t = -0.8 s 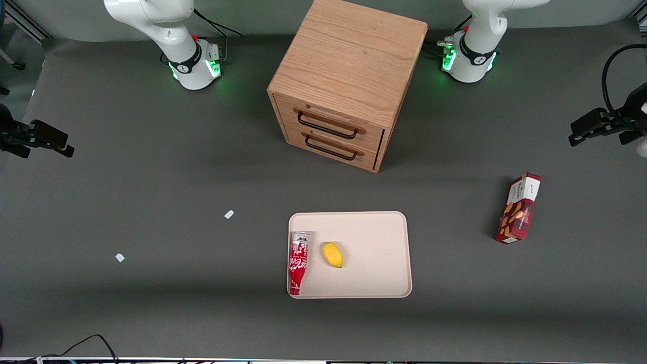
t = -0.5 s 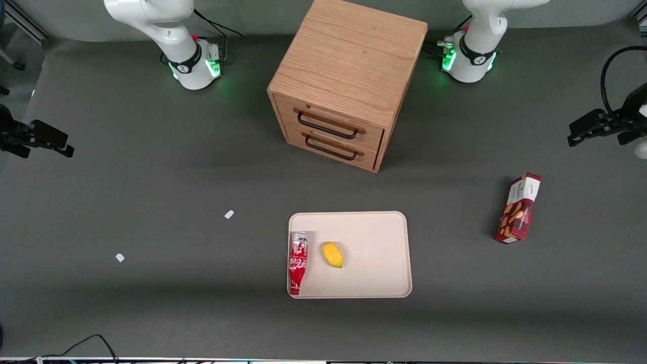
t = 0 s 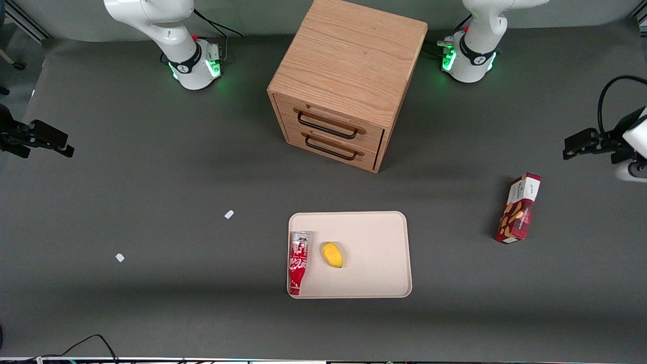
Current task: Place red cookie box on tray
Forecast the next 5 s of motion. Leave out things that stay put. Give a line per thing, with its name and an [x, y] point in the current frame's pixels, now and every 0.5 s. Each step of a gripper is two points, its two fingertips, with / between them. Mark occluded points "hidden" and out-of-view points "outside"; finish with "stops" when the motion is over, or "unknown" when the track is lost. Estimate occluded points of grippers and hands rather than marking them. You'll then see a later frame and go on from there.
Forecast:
red cookie box: [518, 208] [518, 208] [518, 208] [518, 208] [517, 208] [523, 208] [531, 205] [505, 200] [435, 219] [403, 240] [399, 245]
gripper: [565, 156]/[610, 160] [542, 188]/[579, 197] [522, 201]/[554, 211] [509, 203]/[535, 211] [516, 207]/[521, 209] [518, 205]/[522, 207] [539, 205]/[543, 207] [505, 195]/[510, 196] [430, 219]/[435, 219] [395, 240]/[399, 240] [396, 244]/[400, 245]

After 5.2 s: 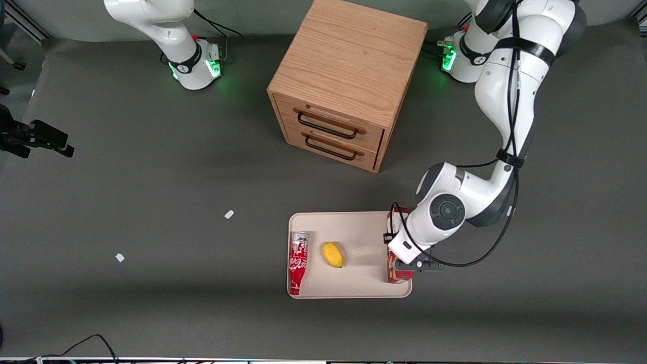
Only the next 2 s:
gripper: [397, 245]/[401, 245] [391, 251]/[415, 251] [390, 254]/[421, 253] [428, 241]/[462, 236] [511, 189]/[551, 183]

